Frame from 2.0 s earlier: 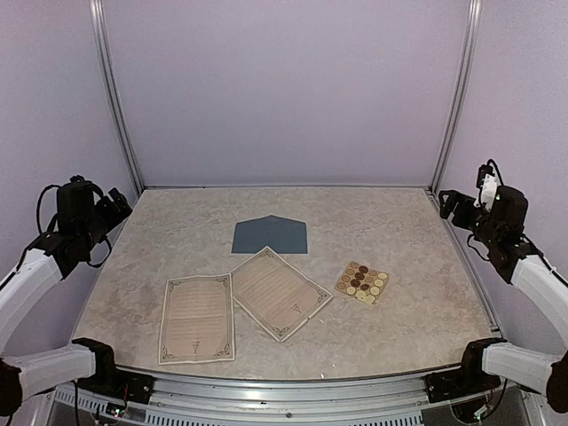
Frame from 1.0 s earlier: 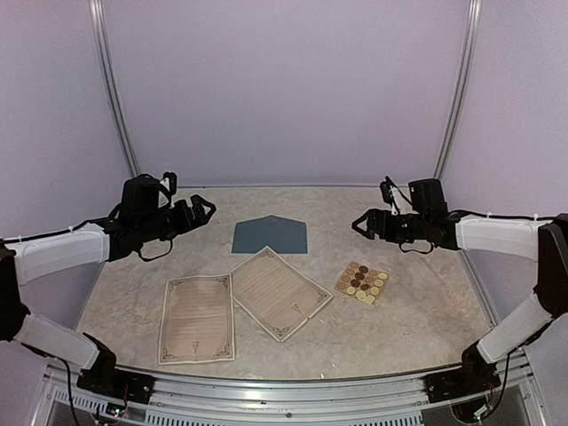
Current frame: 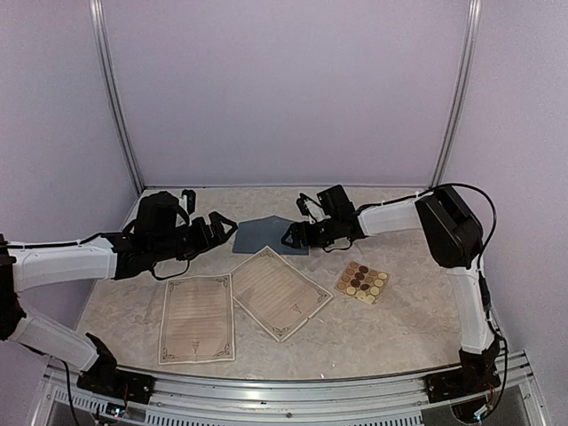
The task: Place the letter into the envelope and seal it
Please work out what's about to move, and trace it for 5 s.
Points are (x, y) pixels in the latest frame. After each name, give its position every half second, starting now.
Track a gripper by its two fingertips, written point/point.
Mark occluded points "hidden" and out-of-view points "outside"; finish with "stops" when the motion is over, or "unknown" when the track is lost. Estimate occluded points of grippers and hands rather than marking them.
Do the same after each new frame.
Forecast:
blue-grey envelope: (271, 237) (299, 248) (304, 248) (304, 248) (304, 248) (303, 247) (304, 242) (347, 209) (389, 212) (370, 225) (361, 231)
robot's left gripper: (211, 240)/(236, 226) (217, 246)/(243, 233) (262, 227)/(289, 220) (272, 242)/(299, 238) (271, 248)/(297, 243) (271, 248)/(297, 243) (269, 248)/(295, 242) (229, 210)/(257, 200) (199, 242)/(228, 231) (195, 245)/(224, 233) (202, 263)/(230, 252)
robot's right gripper: (283, 242)/(302, 242) (309, 263)/(330, 263) (339, 239)/(360, 244) (334, 244)/(352, 251) (329, 239)/(343, 249) (329, 240)/(337, 248) (332, 239)/(332, 239) (367, 187)/(367, 187) (384, 197)/(384, 197) (317, 225)/(339, 217) (310, 243)/(330, 238)

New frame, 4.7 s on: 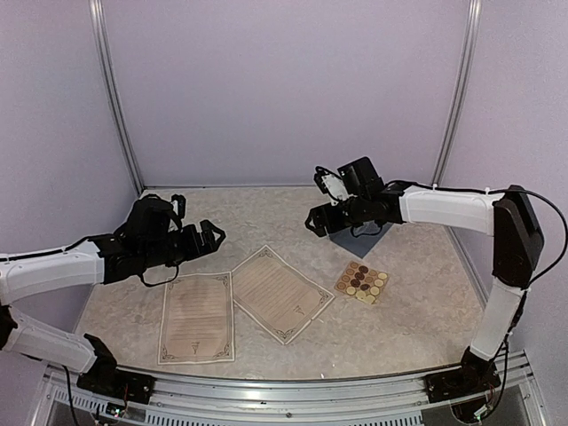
creased beige letter: (280, 294) (280, 294) (280, 294) (280, 293) (281, 292) (280, 291) (277, 290) (279, 293) (278, 292) (278, 292) (290, 271)
robot's left gripper: (195, 247)/(224, 234) (211, 275)/(237, 264) (244, 288)/(269, 279) (247, 297)/(272, 289) (248, 297)/(273, 289) (248, 296)/(273, 288) (247, 296)/(273, 289) (245, 296)/(271, 289) (245, 296)/(271, 289) (242, 295)/(270, 289) (231, 258)/(256, 253)
robot's right gripper: (307, 224)/(330, 217) (320, 272)/(339, 272) (326, 286)/(343, 291) (320, 285)/(337, 289) (316, 284)/(328, 288) (317, 290)/(322, 291) (313, 288)/(320, 292) (315, 286)/(325, 293) (318, 288)/(320, 289) (318, 287)/(319, 287) (319, 250)/(319, 250)

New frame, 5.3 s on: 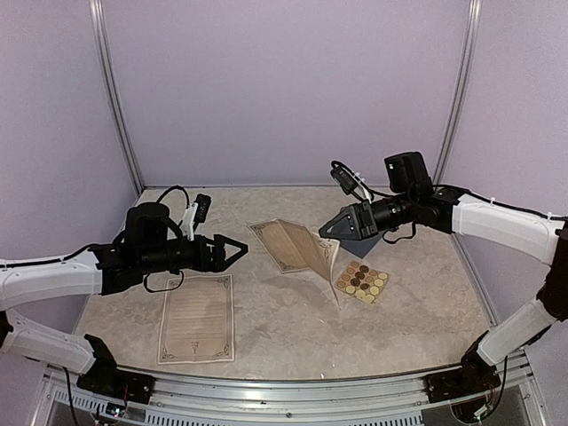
creased beige letter: (300, 253) (290, 279) (298, 277) (302, 278) (299, 273) (296, 272) (296, 270) (298, 269) (300, 267) (286, 258) (291, 267)
robot's left gripper: (224, 247)/(247, 249) (238, 252)/(258, 262) (251, 265)/(263, 272) (254, 271)/(268, 279) (253, 269)/(267, 277) (255, 266)/(269, 274) (255, 265)/(270, 273) (249, 258)/(264, 265) (209, 233)/(227, 234) (203, 229)/(223, 228) (242, 245)/(253, 257)
robot's right gripper: (320, 234)/(320, 234) (326, 234)/(326, 234) (323, 245)/(330, 245) (317, 268)/(337, 264) (309, 266)/(332, 260) (306, 263)/(330, 257) (305, 261)/(330, 256) (316, 258)/(319, 257) (310, 255)/(310, 255) (308, 243)/(308, 243) (304, 253)/(304, 253)

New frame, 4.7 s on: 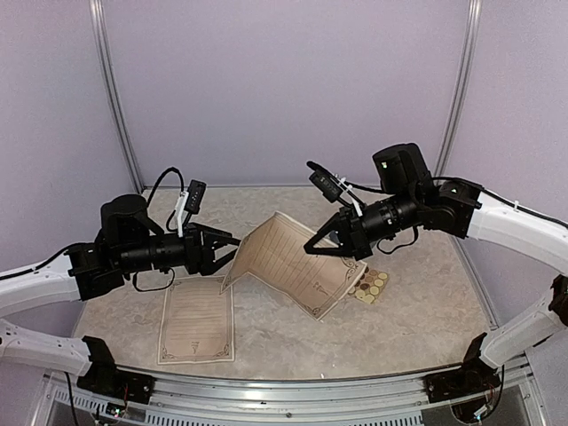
creased beige letter: (288, 263) (294, 270) (293, 277) (287, 273) (282, 252) (283, 237) (279, 239) (270, 245) (272, 249) (275, 250) (264, 244)
robot's left gripper: (231, 237)/(245, 245) (251, 243)/(259, 257) (261, 259)/(263, 265) (266, 265)/(266, 266) (250, 237)/(250, 237) (249, 225)/(249, 226) (253, 228)/(254, 228) (261, 238)/(261, 238) (265, 241)/(266, 247) (265, 240)/(268, 248) (266, 240)/(266, 240)
robot's right gripper: (306, 249)/(306, 249) (305, 255)/(305, 255) (303, 260)/(303, 260) (302, 254)/(302, 250) (344, 214)/(354, 215) (327, 245)/(339, 243) (310, 249)/(308, 240) (290, 252)/(288, 246) (283, 243)/(283, 243) stops

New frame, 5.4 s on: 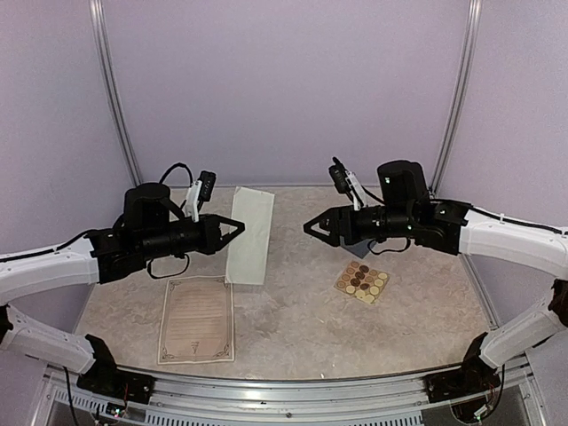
blue-grey envelope: (361, 231) (361, 231) (361, 231) (348, 237) (317, 251) (299, 279) (293, 295) stops
creased beige letter: (249, 236) (227, 226) (205, 216) (192, 209) (192, 209) (209, 227) (228, 247) (250, 265) (263, 277) (264, 283) (264, 287)
robot's left gripper: (242, 226)/(243, 226) (187, 201)/(187, 201) (186, 202)/(186, 202) (185, 201)/(185, 201) (185, 201)/(185, 201) (197, 207)/(197, 207) (217, 240)/(218, 239) (242, 256)/(242, 256) (260, 265)/(261, 264) (260, 272)/(260, 272) (259, 278)/(259, 278)
robot's right gripper: (306, 227)/(321, 224) (337, 224)/(357, 224) (334, 234)/(353, 233) (323, 243)/(341, 241) (297, 264)/(311, 259) (275, 306)/(287, 299) (278, 322)/(291, 314) (303, 295)/(319, 292) (310, 302)/(326, 302) (310, 307)/(327, 308) (307, 307)/(323, 308)

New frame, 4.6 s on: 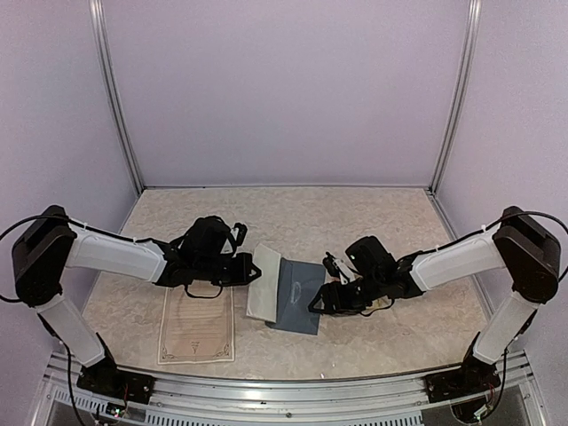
creased beige letter: (264, 284) (264, 288) (266, 289) (265, 291) (267, 294) (269, 297) (278, 297) (282, 299) (286, 299) stops
robot's left gripper: (259, 273)/(260, 273) (259, 278)/(259, 278) (262, 281)/(263, 281) (259, 283)/(260, 283) (260, 287)/(261, 286) (263, 289)/(264, 289) (272, 288)/(272, 288) (277, 292)/(278, 292) (266, 277)/(283, 277) (260, 279)/(277, 279) (269, 292)/(278, 292)
robot's right gripper: (310, 308)/(326, 309) (306, 306)/(322, 308) (304, 305)/(320, 307) (304, 305)/(320, 307) (304, 305)/(320, 307) (304, 305)/(320, 307) (303, 304)/(318, 306) (300, 302)/(315, 305) (306, 289)/(325, 291) (309, 296)/(329, 298) (308, 300)/(326, 303)

